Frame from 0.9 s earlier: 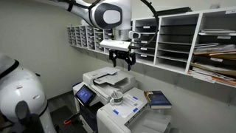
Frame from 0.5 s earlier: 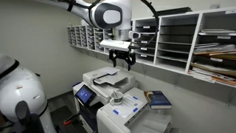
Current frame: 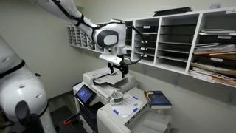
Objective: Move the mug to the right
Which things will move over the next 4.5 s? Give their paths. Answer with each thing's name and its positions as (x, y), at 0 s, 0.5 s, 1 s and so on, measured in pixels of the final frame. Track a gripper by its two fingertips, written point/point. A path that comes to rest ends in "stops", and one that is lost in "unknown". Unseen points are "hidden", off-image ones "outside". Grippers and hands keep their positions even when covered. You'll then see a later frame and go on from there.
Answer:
white and green mug: (117, 98) (117, 98) (117, 98) (117, 98) (117, 98) (117, 98) (119, 97) (127, 97) (132, 99) (132, 101)
gripper: (123, 77)/(113, 73) (120, 92)/(111, 87) (121, 97)/(113, 92) (122, 101)/(115, 96) (121, 101)/(118, 99) (121, 101)/(120, 101) (124, 100)/(123, 99) (136, 98)/(135, 98) (137, 101)/(136, 101) (140, 104)/(137, 103)

